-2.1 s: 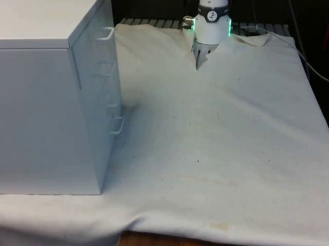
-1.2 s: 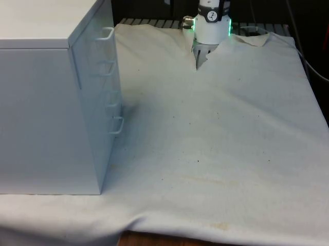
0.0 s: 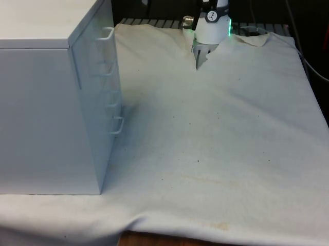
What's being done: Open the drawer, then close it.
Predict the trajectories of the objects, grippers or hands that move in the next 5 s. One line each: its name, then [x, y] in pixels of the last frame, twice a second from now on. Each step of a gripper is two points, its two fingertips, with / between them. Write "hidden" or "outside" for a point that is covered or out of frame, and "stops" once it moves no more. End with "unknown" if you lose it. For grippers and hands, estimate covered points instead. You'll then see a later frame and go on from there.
white metal drawer: [45, 43] [45, 43] [45, 43] [45, 43] [45, 43] [45, 43] [50, 43] [63, 42] [83, 43] [100, 43] [115, 43]
black two-finger gripper: [147, 16]/[193, 30] [139, 19]/[184, 34] [125, 21]/[169, 38] [110, 25]/[154, 43] [101, 30]/[144, 50] [103, 38]/[133, 54] [111, 43]/[122, 50] [125, 41]/[128, 44] [144, 42]/[147, 45] [161, 42]/[163, 46] [175, 41]/[177, 45]

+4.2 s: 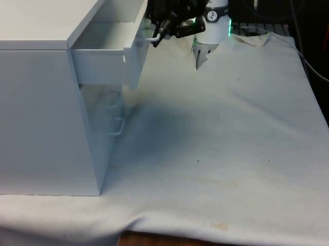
white metal drawer: [91, 44] [106, 43] [120, 43] [135, 42] [135, 50] stops
black two-finger gripper: [152, 43]/[155, 47] [166, 42]/[169, 45] [180, 40]/[182, 44] [194, 38]/[196, 43] [196, 27]/[210, 46] [208, 24]/[229, 54] [221, 25]/[246, 62] [225, 38]/[236, 55] [219, 47]/[221, 52] [205, 43]/[208, 47] [197, 36]/[200, 40]

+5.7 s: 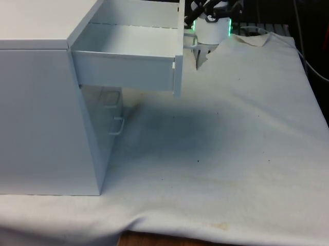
white metal drawer: [127, 46] [127, 51] [127, 57] [127, 58] [127, 58] [127, 58] [127, 58] [126, 57] [119, 53] [106, 46] [90, 43]
black two-finger gripper: [185, 20]/[188, 24] [193, 22]/[196, 26] [200, 25]/[204, 28] [217, 47]/[220, 50] [217, 66]/[221, 70] [213, 66]/[217, 70] [200, 62]/[203, 66] [183, 59]/[187, 63] [174, 51]/[178, 55] [162, 37]/[166, 41] [146, 29]/[150, 33]

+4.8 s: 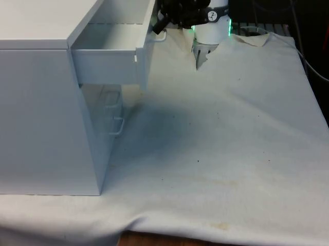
white metal drawer: [97, 44] [80, 43] [66, 43] [52, 43] [43, 43] stops
black two-finger gripper: [153, 29]/[157, 33] [136, 28]/[140, 32] [122, 25]/[126, 29] [108, 23]/[112, 26] [99, 22]/[103, 25] [107, 26]/[111, 29] [124, 32]/[129, 34] [145, 37]/[149, 39] [168, 46]/[172, 48] [172, 47]/[188, 54] [171, 47]/[196, 57]

